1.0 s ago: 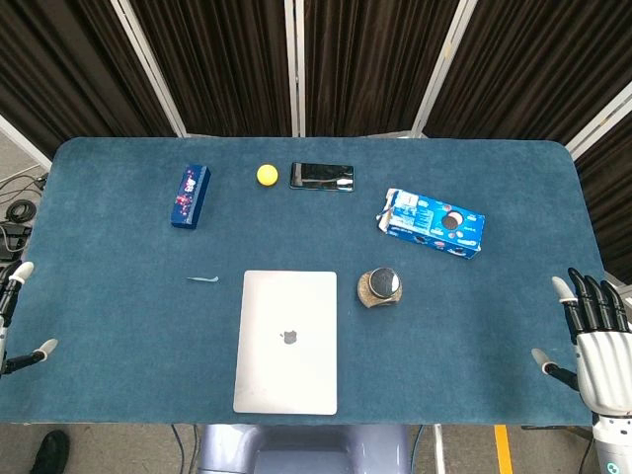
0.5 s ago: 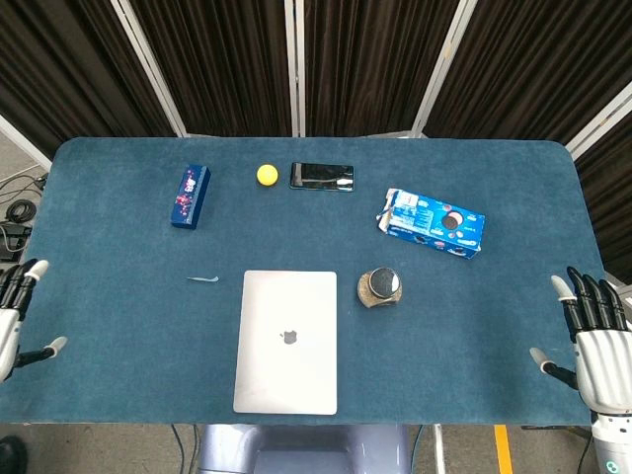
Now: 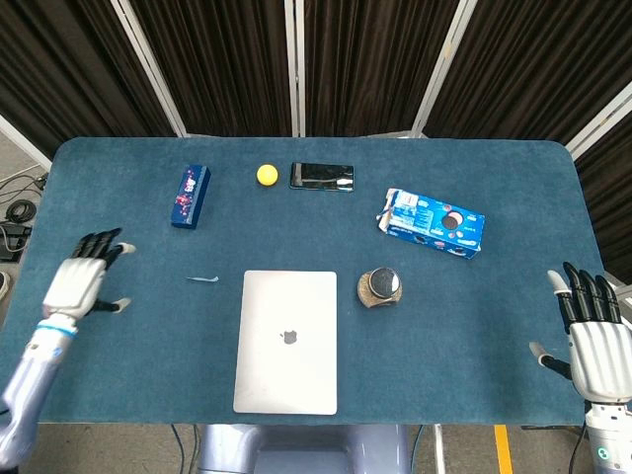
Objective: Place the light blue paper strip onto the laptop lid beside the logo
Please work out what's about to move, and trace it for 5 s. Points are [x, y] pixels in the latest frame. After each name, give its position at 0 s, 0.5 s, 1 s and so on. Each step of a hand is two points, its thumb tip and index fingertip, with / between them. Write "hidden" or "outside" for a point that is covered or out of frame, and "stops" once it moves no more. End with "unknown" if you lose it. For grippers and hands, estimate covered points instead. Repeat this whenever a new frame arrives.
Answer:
light blue paper strip: [202, 279] [202, 279] [202, 279] [204, 279] [218, 282] [260, 298] [273, 322] [263, 324] stops
left hand: [128, 301]/[133, 248] [173, 286]/[177, 262] [191, 283]/[194, 272] [201, 282]/[202, 276] [214, 283]/[217, 277] [254, 304]/[264, 292] [267, 318]/[286, 292] [226, 296]/[250, 233] [145, 285]/[142, 212] [76, 298]/[52, 222] [77, 296]/[53, 220]
right hand: [531, 344]/[550, 273] [537, 340]/[557, 268] [541, 338]/[561, 266] [544, 337]/[564, 265] [545, 336]/[567, 265] [547, 336]/[571, 264] [551, 335]/[575, 264] [541, 338]/[560, 267] [492, 332]/[492, 276] [411, 318]/[385, 292] [328, 330]/[307, 314]

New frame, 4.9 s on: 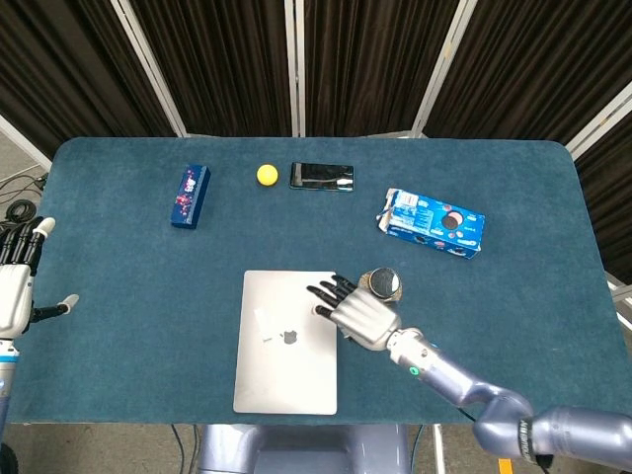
right hand: [339, 327]/[314, 310] [286, 341]/[278, 329] [275, 339]/[268, 334] [270, 340]/[263, 339] [269, 340]/[262, 341] [266, 341]/[259, 341] [266, 342]/[259, 342] [271, 340]/[265, 341] [272, 340]/[265, 342] [273, 338]/[262, 331] [382, 320]/[363, 271]

